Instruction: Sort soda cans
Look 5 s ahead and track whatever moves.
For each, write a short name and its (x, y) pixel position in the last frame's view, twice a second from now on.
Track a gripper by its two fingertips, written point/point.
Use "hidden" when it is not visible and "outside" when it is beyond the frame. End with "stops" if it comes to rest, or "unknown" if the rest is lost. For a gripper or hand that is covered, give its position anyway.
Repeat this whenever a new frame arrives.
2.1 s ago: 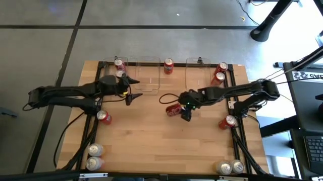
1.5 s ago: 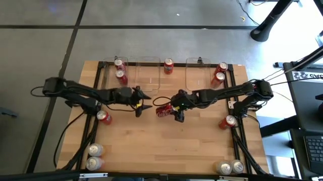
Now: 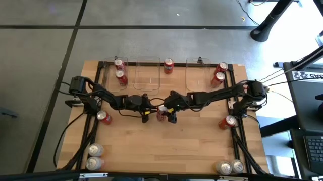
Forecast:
robot's left gripper: (157, 109)/(158, 111) (155, 107)/(155, 110) (153, 103)/(153, 112) (154, 106)/(153, 116) (155, 104)/(155, 114) (162, 103)/(162, 113) (163, 104)/(162, 115) (163, 103)/(162, 116) (163, 106)/(162, 118) stops
robot's right gripper: (162, 114)/(163, 105) (161, 116)/(162, 107) (161, 117)/(162, 106) (160, 117)/(161, 106) (162, 116)/(163, 104) (174, 114)/(175, 101) (176, 117)/(177, 105) stops

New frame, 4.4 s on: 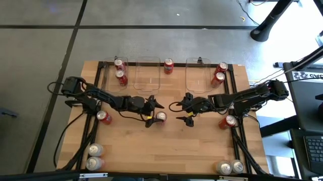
dark red soda can: (161, 118) (161, 117) (161, 115) (161, 114) (140, 88) (122, 67) (117, 68) (114, 69) (113, 70) (113, 71) (112, 73)
robot's left gripper: (164, 109)/(163, 120) (164, 106)/(163, 118) (164, 107)/(164, 118) (164, 107)/(164, 117) (151, 88)/(154, 97) (114, 58)/(123, 63) (105, 58)/(115, 61) (105, 63)/(115, 65) (106, 68)/(116, 69) stops

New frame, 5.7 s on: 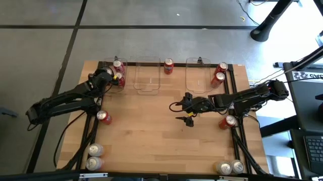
robot's left gripper: (103, 72)/(112, 74) (103, 73)/(112, 74) (102, 72)/(113, 74) (112, 65)/(121, 70) (133, 77)/(136, 87) (140, 84)/(142, 95) stops
robot's right gripper: (175, 118)/(176, 105) (175, 118)/(176, 105) (175, 118)/(176, 105) (175, 118)/(176, 105) (181, 116)/(182, 105) (196, 98)/(204, 89) (205, 76)/(216, 71) (213, 63)/(225, 61) (213, 59)/(225, 59) (215, 60)/(227, 60) (216, 64)/(227, 63)

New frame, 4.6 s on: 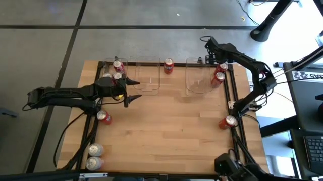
dark red soda can: (221, 70) (221, 70) (221, 70) (220, 70) (218, 69) (217, 69) (217, 69) (218, 69) (217, 69) (217, 69) (209, 66)
robot's right gripper: (216, 61)/(227, 61) (216, 65)/(228, 64) (216, 68)/(227, 67) (214, 68)/(225, 66) (212, 68)/(223, 66) (210, 67)/(221, 65) (215, 63)/(226, 62) (214, 65)/(225, 64) (213, 66)/(224, 65) (212, 67)/(222, 66) (214, 62)/(223, 61)

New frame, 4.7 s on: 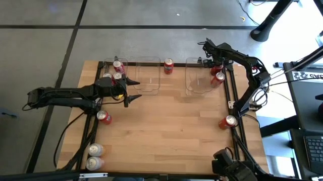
dark red soda can: (217, 68) (204, 65) (192, 61) (180, 58) (164, 105) (160, 116) stops
robot's left gripper: (140, 84)/(142, 95) (140, 84)/(142, 95) (140, 84)/(142, 95) (140, 85)/(142, 96) (140, 92)/(141, 103) (141, 97)/(141, 108) (142, 100)/(142, 110) (143, 100)/(143, 111) (143, 100)/(143, 110) (150, 101)/(149, 112) (161, 105)/(160, 117)
robot's right gripper: (213, 67)/(222, 65) (214, 57)/(223, 56) (204, 48)/(214, 45) (181, 59)/(188, 53) (166, 106)/(168, 96) (162, 117)/(162, 107) (161, 118)/(160, 108) (162, 118)/(162, 107) (160, 119)/(159, 107) (173, 120)/(173, 107) (176, 120)/(178, 108)

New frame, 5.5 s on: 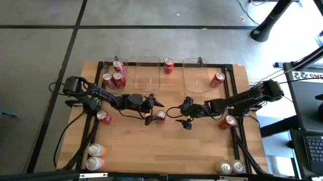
dark red soda can: (160, 117) (160, 118) (161, 115) (161, 115) (159, 107) (143, 81) (123, 61) (116, 62) (111, 64) (112, 67) (112, 68)
robot's left gripper: (164, 108)/(163, 118) (164, 110)/(162, 121) (164, 107)/(162, 118) (164, 109)/(163, 119) (164, 104)/(164, 114) (141, 72)/(147, 81) (118, 55)/(128, 60) (106, 56)/(116, 58) (104, 61)/(114, 61) (105, 65)/(115, 65) (107, 66)/(116, 67)
robot's right gripper: (175, 120)/(177, 108) (175, 120)/(177, 108) (175, 120)/(177, 108) (175, 120)/(177, 108) (175, 119)/(177, 107) (174, 118)/(176, 106) (172, 115)/(175, 103) stops

